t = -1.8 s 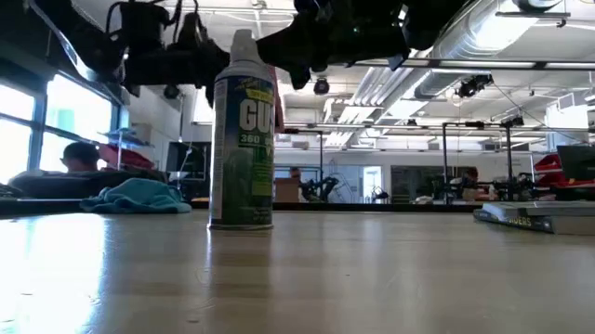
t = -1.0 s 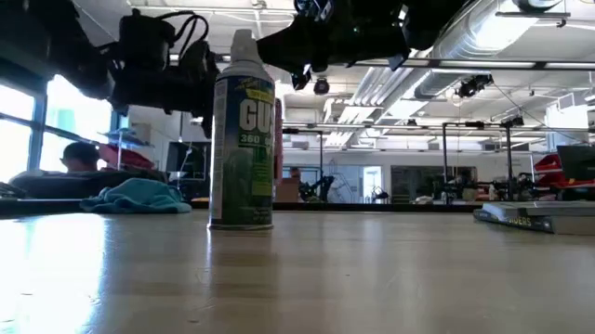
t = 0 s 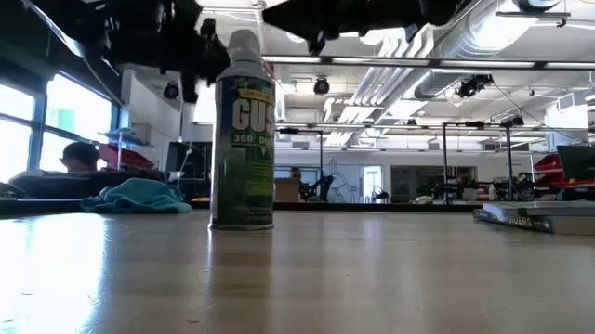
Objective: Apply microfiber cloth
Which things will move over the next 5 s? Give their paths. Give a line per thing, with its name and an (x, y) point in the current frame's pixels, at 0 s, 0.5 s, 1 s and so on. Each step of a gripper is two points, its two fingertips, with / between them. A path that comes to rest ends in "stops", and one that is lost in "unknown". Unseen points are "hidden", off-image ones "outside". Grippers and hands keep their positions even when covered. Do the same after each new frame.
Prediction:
smartphone in pink case: (256, 79) (262, 96) (262, 107) (262, 107) (267, 94) (270, 93) (271, 86) (272, 78) (273, 73) (273, 62) (269, 54)
left gripper: (247, 63)/(244, 68) (251, 87)/(247, 93) (253, 94)/(249, 100) (253, 94)/(249, 100) (262, 83)/(260, 92) (264, 83)/(262, 92) (275, 78)/(271, 88) (283, 71)/(277, 83) (284, 64)/(278, 82) (283, 46)/(279, 78) (273, 31)/(262, 58)
right gripper: (262, 12)/(264, 19) (300, 75)/(306, 79) (270, 81)/(273, 86) (269, 81)/(272, 86) (295, 90)/(299, 106) (282, 83)/(288, 102) (280, 78)/(285, 96) (279, 74)/(280, 87) (274, 69)/(275, 77) (271, 59)/(272, 66) (272, 60)/(274, 67)

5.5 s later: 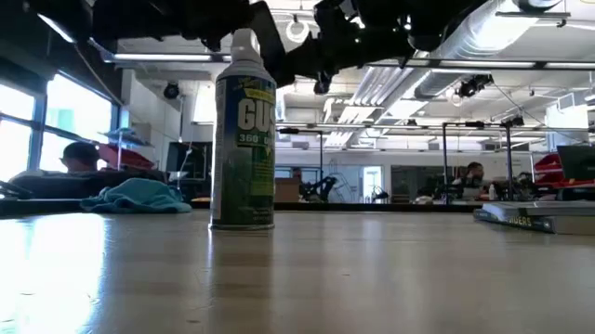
green air duster can: (244, 133) (244, 133) (244, 133) (244, 133) (244, 133) (241, 131) (234, 126) (226, 122) (222, 118) stops
smartphone in pink case: (266, 45) (294, 71) (291, 79) (291, 83) (291, 83) (291, 88) (289, 100) (288, 113) (287, 115) (285, 100) (285, 101)
left gripper: (262, 17)/(244, 37) (271, 38)/(254, 53) (272, 40)/(246, 62) (268, 40)/(243, 61) (263, 43)/(239, 62) (257, 45)/(233, 62) (251, 44)/(225, 60) (245, 42)/(217, 59) (242, 33)/(212, 52) (245, 10)/(212, 34) (247, 17)/(212, 36)
right gripper: (272, 61)/(276, 68) (301, 86)/(305, 89) (298, 94)/(302, 96) (297, 96)/(301, 100) (298, 96)/(302, 100) (298, 101)/(302, 104) (298, 111)/(302, 114) (298, 121)/(301, 124) (297, 121)/(301, 124) (297, 107)/(300, 109) (297, 108)/(300, 110)

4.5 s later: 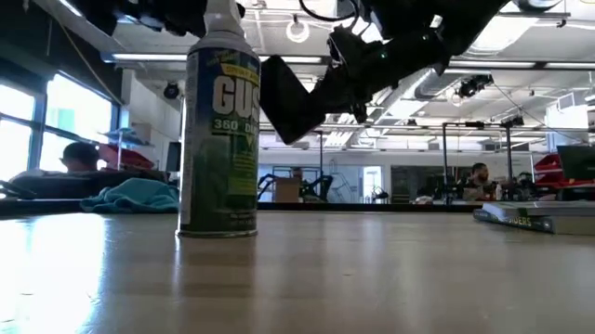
green air duster can: (220, 117) (220, 117) (220, 117) (222, 117) (225, 117) (229, 117) (233, 117) (234, 117) (234, 117) (234, 117) (234, 124)
smartphone in pink case: (285, 100) (285, 101) (285, 101) (283, 112) (284, 120) (302, 112) (319, 105) (346, 94) (406, 99) (387, 116) (338, 133)
left gripper: (245, 10)/(212, 34) (247, 17)/(212, 36) (244, 17)/(212, 36) (247, 19)/(214, 38) (248, 22)/(215, 40) (249, 27)/(215, 43) (249, 32)/(216, 47) (245, 23)/(210, 42) (203, 29)/(157, 43) (185, 83)/(136, 96) (204, 125)/(202, 138)
right gripper: (297, 107)/(300, 109) (297, 108)/(300, 110) (297, 108)/(300, 110) (293, 119)/(297, 122) (295, 127)/(299, 129) (317, 116)/(323, 117) (339, 106)/(346, 105) (371, 94)/(379, 93) (440, 92)/(448, 89) (443, 109)/(454, 107) (381, 137)/(392, 134)

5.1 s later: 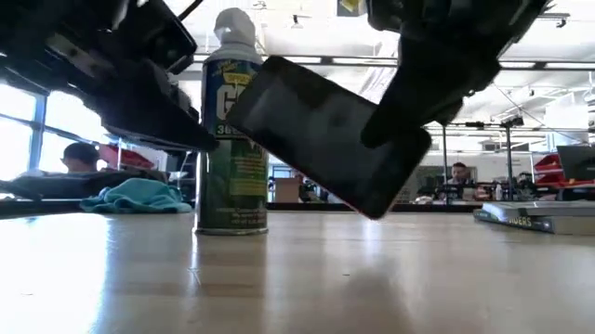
green air duster can: (233, 125) (266, 144) (284, 152) (289, 155) stops
smartphone in pink case: (328, 136) (334, 165) (345, 116) (336, 78) (323, 42) (309, 7) (310, 0) (316, 0) (327, 0) (319, 81) (302, 133)
blue microfiber cloth: (137, 198) (137, 198) (137, 198) (137, 198) (137, 198) (137, 198) (137, 196) (138, 199) (156, 200) (174, 170) (193, 138)
left gripper: (209, 133)/(218, 145) (254, 164)/(258, 171) (271, 157)/(274, 163) (247, 156)/(244, 162) (212, 156)/(202, 162) (178, 157)/(160, 162) (164, 178)/(143, 177) (154, 197)/(144, 198) (159, 202)/(153, 204) (172, 148)/(166, 153) (191, 103)/(185, 109)
right gripper: (366, 143)/(377, 140) (372, 161)/(381, 159) (371, 122)/(379, 121) (360, 84)/(368, 83) (347, 46)/(354, 45) (334, 8)/(341, 8) (334, 0)/(341, 0) (339, 0)/(347, 0) (347, 0)/(354, 0) (339, 82)/(346, 82) (317, 135)/(325, 135)

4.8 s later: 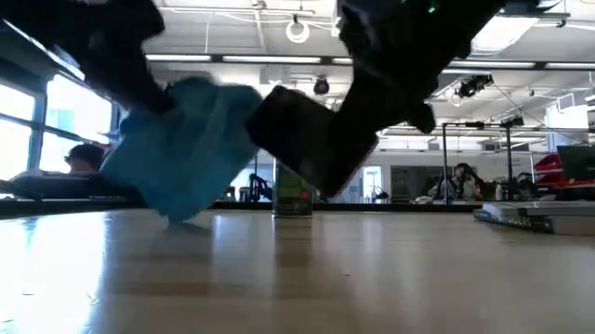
smartphone in pink case: (311, 141) (288, 121) (265, 101) (253, 99) (248, 83) (242, 66) (238, 62) (246, 48) (254, 35) (262, 48) (271, 67)
blue microfiber cloth: (183, 147) (208, 126) (233, 106) (221, 87) (220, 75) (227, 56) (218, 46) (195, 71) (172, 97) (140, 123) (107, 148)
left gripper: (180, 108)/(174, 114) (207, 96)/(202, 102) (234, 84)/(230, 91) (226, 67)/(221, 73) (230, 53)/(224, 60) (237, 36)/(231, 43) (219, 25)/(214, 32) (186, 40)/(180, 47) (153, 55)/(147, 63) (134, 48)/(126, 55) (117, 34)/(108, 41)
right gripper: (331, 144)/(339, 143) (297, 121)/(304, 123) (263, 99)/(268, 104) (255, 94)/(259, 100) (252, 79)/(257, 85) (247, 63)/(252, 69) (245, 55)/(250, 63) (254, 43)/(260, 50) (264, 31)/(270, 37) (273, 46)/(279, 51) (281, 67)/(288, 71)

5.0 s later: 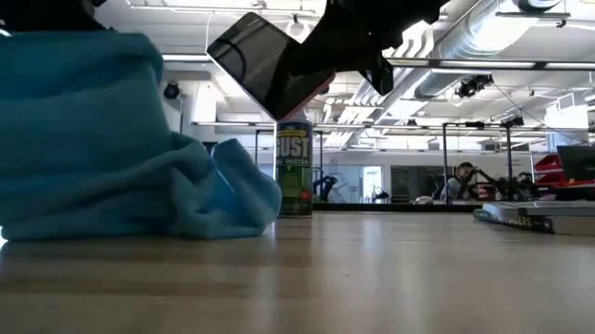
smartphone in pink case: (271, 67) (266, 58) (261, 49) (256, 41) (253, 45) (241, 17) (237, 2) (248, 4) (242, 0) (236, 2) (232, 3)
blue microfiber cloth: (107, 148) (136, 147) (165, 146) (193, 145) (201, 149) (194, 143) (185, 138) (188, 141) (195, 141) (182, 131) (177, 122)
left gripper: (117, 34)/(108, 41) (161, 27)/(153, 34) (205, 20)/(198, 28) (249, 13)/(244, 21) (255, 25)/(250, 32) (228, 8)/(221, 14) (215, 1)/(209, 2) (229, 0)/(223, 3) (229, 0)/(222, 0) (216, 0)/(209, 1) (207, 0)/(201, 1)
right gripper: (281, 67)/(288, 71) (276, 57)/(282, 62) (270, 48)/(276, 53) (265, 38)/(271, 44) (262, 43)/(268, 50) (260, 18)/(264, 27) (260, 2)/(264, 4) (274, 2)/(278, 10) (276, 0)/(281, 4) (271, 0)/(276, 5) (271, 0)/(276, 3)

